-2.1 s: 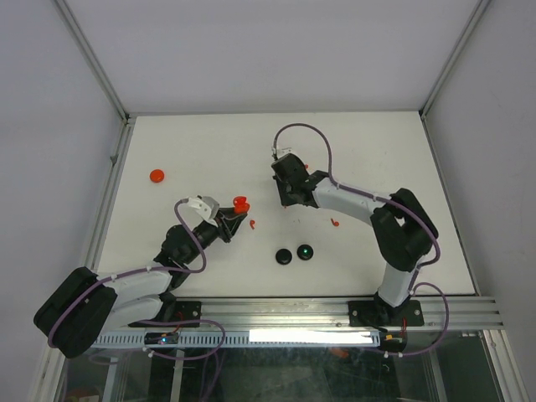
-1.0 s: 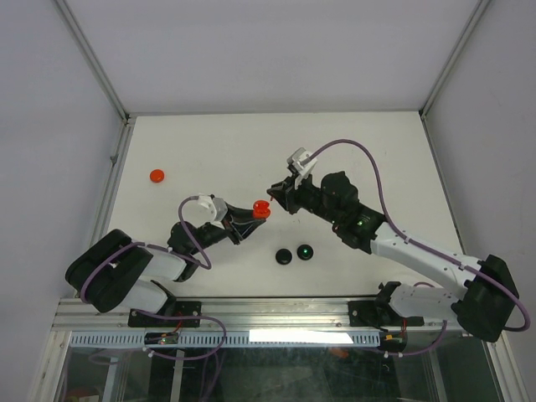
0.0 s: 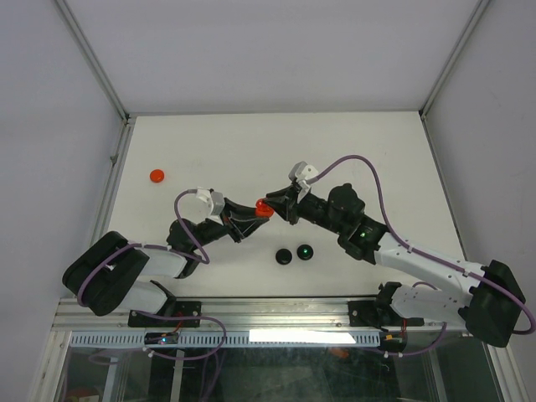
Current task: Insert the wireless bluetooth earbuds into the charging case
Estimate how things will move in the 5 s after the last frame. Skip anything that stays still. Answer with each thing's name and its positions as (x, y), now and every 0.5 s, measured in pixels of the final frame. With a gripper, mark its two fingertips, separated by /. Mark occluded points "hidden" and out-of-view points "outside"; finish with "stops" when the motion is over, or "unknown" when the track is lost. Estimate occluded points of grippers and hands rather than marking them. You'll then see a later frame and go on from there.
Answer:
red charging case: (264, 209) (264, 209) (264, 209) (263, 208) (262, 210) (257, 212) (253, 211) (251, 210) stops
red earbud: (264, 203) (261, 204) (261, 206) (261, 208) (259, 211) (255, 214) (251, 213) (249, 212) stops
robot's left gripper: (266, 212)/(268, 216) (267, 213)/(269, 217) (268, 213)/(269, 218) (267, 213)/(269, 217) (264, 214)/(266, 218) (259, 217)/(261, 221) (252, 210)/(255, 215) stops
robot's right gripper: (263, 199)/(265, 196) (261, 201)/(262, 198) (261, 205)/(262, 202) (259, 208)/(262, 202) (258, 217)/(266, 203) (270, 186)/(285, 173) (298, 173)/(313, 170) (303, 159)/(312, 159) (304, 163)/(310, 163) (303, 167)/(307, 166) (298, 195)/(303, 193)

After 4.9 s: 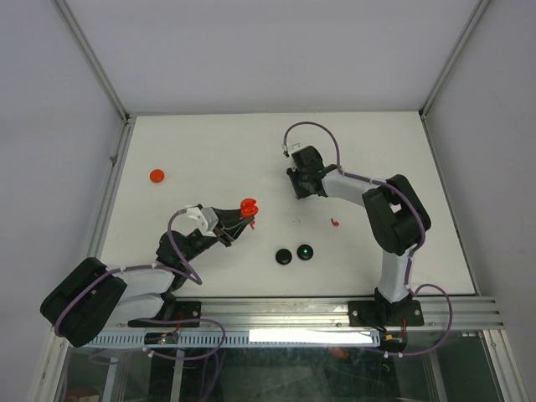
red earbud: hidden hidden hidden hidden (300, 200) (299, 200) (299, 201) (296, 194) (292, 184) hidden hidden
robot's left gripper: (250, 210)/(253, 215) (250, 210)/(253, 215) (250, 210)/(253, 215) (250, 210)/(253, 215) (250, 210)/(253, 215) (250, 211)/(253, 215) (250, 211)/(253, 215) (251, 211)/(254, 215) (253, 209)/(256, 213) (258, 210)/(261, 215) (261, 211)/(263, 217)
robot's right gripper: (298, 193)/(303, 190) (297, 200)/(305, 196) (299, 204)/(307, 200) (298, 196)/(307, 193) (297, 196)/(304, 194) (298, 196)/(303, 194) (299, 196)/(302, 195) (297, 188)/(300, 187) (288, 180)/(290, 177) (267, 201)/(269, 197) (259, 204)/(260, 201)

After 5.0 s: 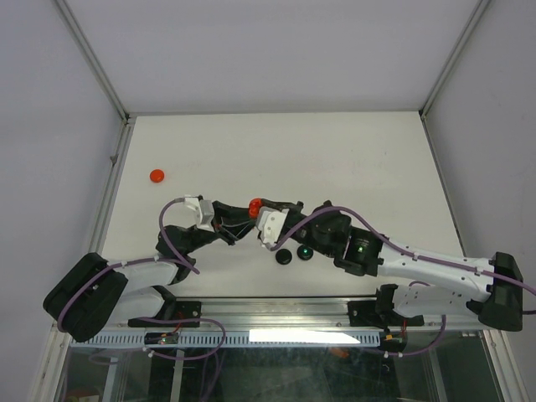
robot's right gripper: (259, 204)/(261, 201) (258, 206)/(259, 203) (260, 204)/(262, 201) (259, 206)/(260, 203) (259, 208)/(260, 204) (258, 210)/(260, 206) (256, 216)/(258, 210) (258, 219)/(263, 208) (266, 216)/(274, 199) (256, 221)/(270, 197) (256, 213)/(273, 191)

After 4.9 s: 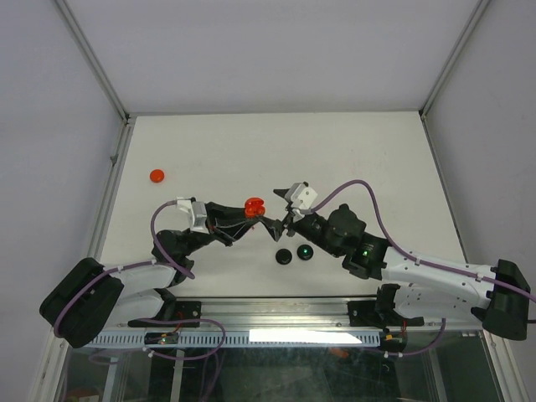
red charging case: (255, 208) (255, 208) (257, 211) (262, 211) (266, 208) (270, 204) (274, 200) (286, 195) (296, 189) (301, 184) (301, 184)
robot's left gripper: (257, 210)/(259, 216) (257, 210)/(259, 216) (260, 214)/(261, 220) (265, 214)/(266, 219) (268, 216)/(269, 221) (269, 214)/(270, 217) (274, 203)/(277, 204) (285, 205)/(289, 204) (274, 206)/(290, 201) (228, 196)/(251, 186) (163, 180)/(188, 166)
robot's right gripper: (256, 213)/(273, 191) (264, 211)/(282, 190) (273, 210)/(291, 187) (270, 209)/(281, 188) (264, 221)/(267, 203) (270, 223)/(271, 202) (278, 204)/(294, 189) (296, 207)/(318, 197) (298, 206)/(321, 196) (299, 207)/(323, 197) (303, 199)/(327, 193)

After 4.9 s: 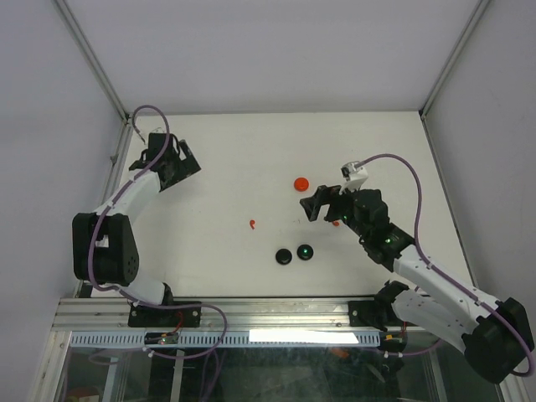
red charging case: hidden (156, 176) (155, 177) (156, 176) (179, 182) (192, 189) (197, 192) (198, 192) (200, 192) hidden (255, 194)
robot's left gripper: (172, 183)/(196, 169) (141, 181)/(166, 169) (144, 182)/(162, 175) (151, 182)/(163, 178) (173, 186)/(185, 183) (188, 198)/(209, 194) (185, 193)/(206, 194) (188, 194)/(207, 194) (194, 194)/(207, 194) (217, 193)/(231, 193) (239, 191)/(252, 195)
robot's right gripper: (302, 200)/(327, 194) (304, 201)/(329, 195) (303, 202)/(328, 196) (302, 204)/(327, 198) (300, 206)/(325, 200) (298, 207)/(323, 201) (297, 209)/(321, 202) (296, 210)/(320, 203) (295, 211)/(318, 204) (289, 202)/(313, 195) (284, 196)/(307, 188)

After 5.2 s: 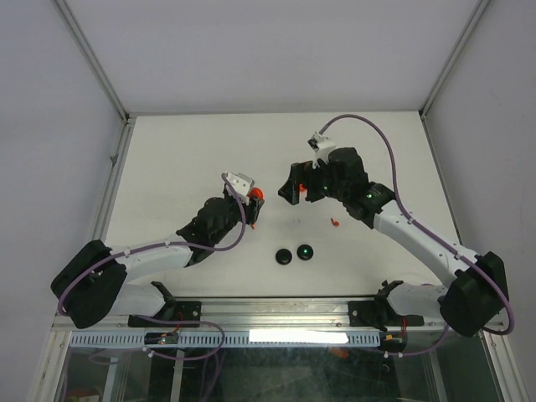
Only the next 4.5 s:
red charging case: (255, 194) (264, 194) (267, 196) (272, 200) (280, 208) (285, 215) stops
robot's left gripper: (249, 192)/(262, 199) (261, 191)/(273, 201) (264, 193)/(276, 204) (261, 192)/(278, 208) (269, 196)/(281, 215) (283, 211)/(286, 228) (286, 220)/(287, 228) (287, 221)/(287, 226) (285, 222)/(286, 228) (285, 218)/(286, 223)
robot's right gripper: (280, 192)/(302, 184) (269, 196)/(284, 190) (268, 199)/(271, 198) (274, 202)/(278, 199) (288, 207)/(291, 203) (288, 219)/(289, 215) (286, 225)/(286, 221) (287, 224)/(288, 217) (288, 214)/(292, 205) (286, 228)/(291, 205)

